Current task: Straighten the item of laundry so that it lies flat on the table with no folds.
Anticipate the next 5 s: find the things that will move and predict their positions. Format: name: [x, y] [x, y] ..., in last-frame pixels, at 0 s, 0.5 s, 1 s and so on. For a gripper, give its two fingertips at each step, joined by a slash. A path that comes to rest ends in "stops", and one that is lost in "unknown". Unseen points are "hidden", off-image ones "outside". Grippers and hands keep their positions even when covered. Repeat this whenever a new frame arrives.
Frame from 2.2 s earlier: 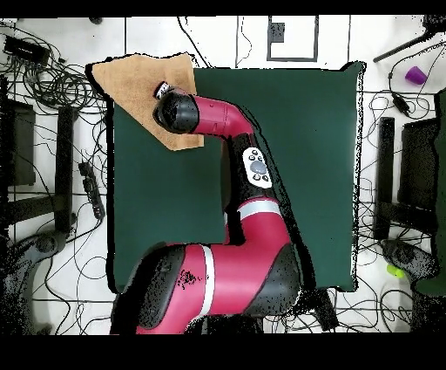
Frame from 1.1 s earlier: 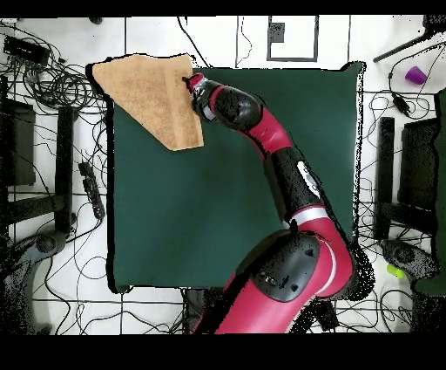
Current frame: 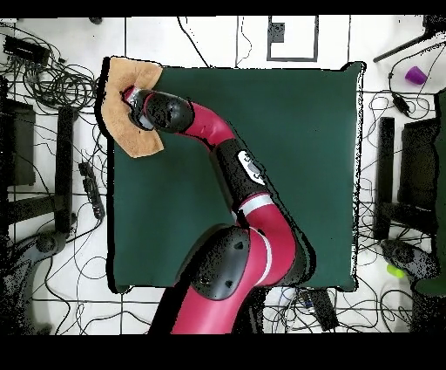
tan towel: [129, 103] [130, 103] [130, 103] [130, 103] [134, 104] [150, 106] [172, 112] [190, 119] [195, 122] [206, 127] [218, 133]
gripper: [123, 93]/[133, 101] [128, 91]/[138, 99] [131, 90]/[140, 98] [137, 97]/[138, 97] [144, 97]/[144, 97] [177, 107]/[177, 107] [204, 115]/[204, 115] [217, 120]/[217, 120] [222, 124]/[222, 124] [231, 130]/[231, 130] [243, 134]/[243, 134]

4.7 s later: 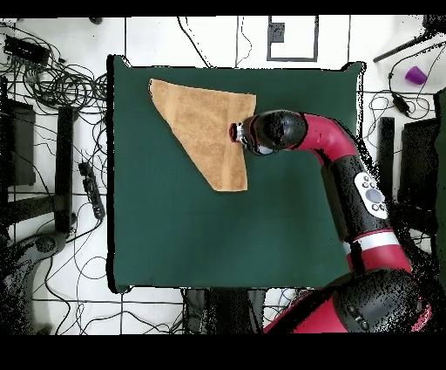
tan towel: [211, 130] [223, 135] [230, 138] [231, 138] [239, 138] [243, 136] stops
gripper: [236, 133]/[236, 133] [248, 136]/[248, 136] [256, 138]/[256, 138] [257, 137]/[257, 137] [264, 133]/[264, 133] [268, 129]/[268, 129] [270, 129]/[270, 129] [270, 128]/[270, 128] [264, 131]/[273, 127] [264, 131]/[274, 125] [267, 131]/[276, 124]

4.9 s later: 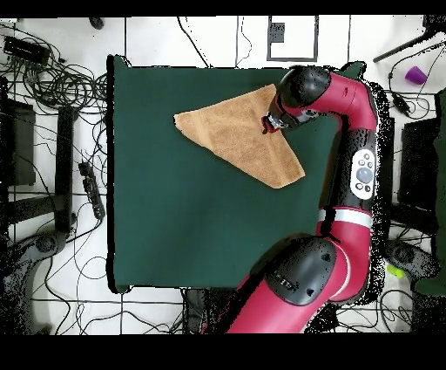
gripper: [265, 131]/[275, 125] [273, 127]/[281, 119] [283, 131]/[288, 121] [267, 147]/[273, 139] [242, 134]/[251, 129] [214, 115]/[226, 112] [214, 101]/[226, 98] [217, 106]/[229, 102] [219, 112]/[230, 108] [222, 111]/[234, 106] [222, 111]/[234, 106]

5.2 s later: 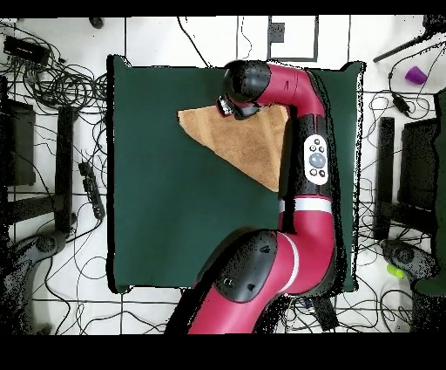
tan towel: [249, 137] [256, 142] [264, 157] [265, 163] stops
gripper: [224, 112]/[235, 107] [235, 118]/[246, 112] [246, 131]/[258, 125] [248, 139]/[259, 133] [247, 140]/[259, 134] [248, 141]/[259, 136] [246, 144]/[258, 138] [246, 145]/[258, 139] [246, 146]/[258, 140] [245, 145]/[257, 139] [235, 134]/[246, 128]

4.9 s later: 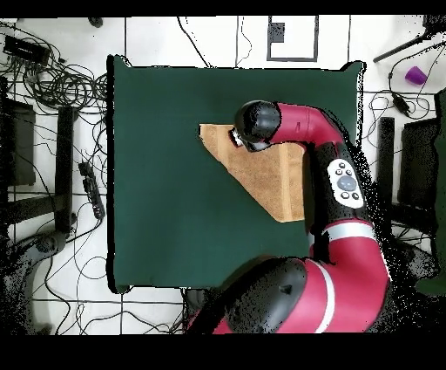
tan towel: [265, 165] [264, 163] [264, 158] [266, 139] [269, 129] [270, 125] stops
gripper: [240, 140]/[252, 134] [234, 129]/[245, 123] [236, 124]/[247, 120] [242, 105]/[254, 101] [248, 85]/[260, 82] [249, 85]/[261, 82] [249, 85]/[261, 82] [247, 88]/[259, 84] [247, 97]/[261, 93] [256, 104]/[270, 100] [256, 126]/[269, 121]

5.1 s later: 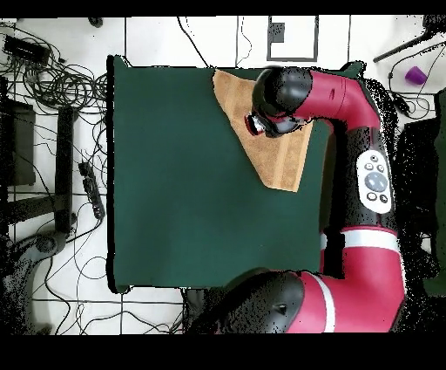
gripper: [257, 131]/[270, 126] [261, 139]/[274, 133] [247, 147]/[259, 143] [229, 146]/[241, 141] [219, 149]/[231, 143] [224, 148]/[235, 142] [244, 143]/[256, 137] [248, 136]/[260, 130] [244, 128]/[256, 122] [232, 134]/[244, 129] [224, 135]/[236, 131]

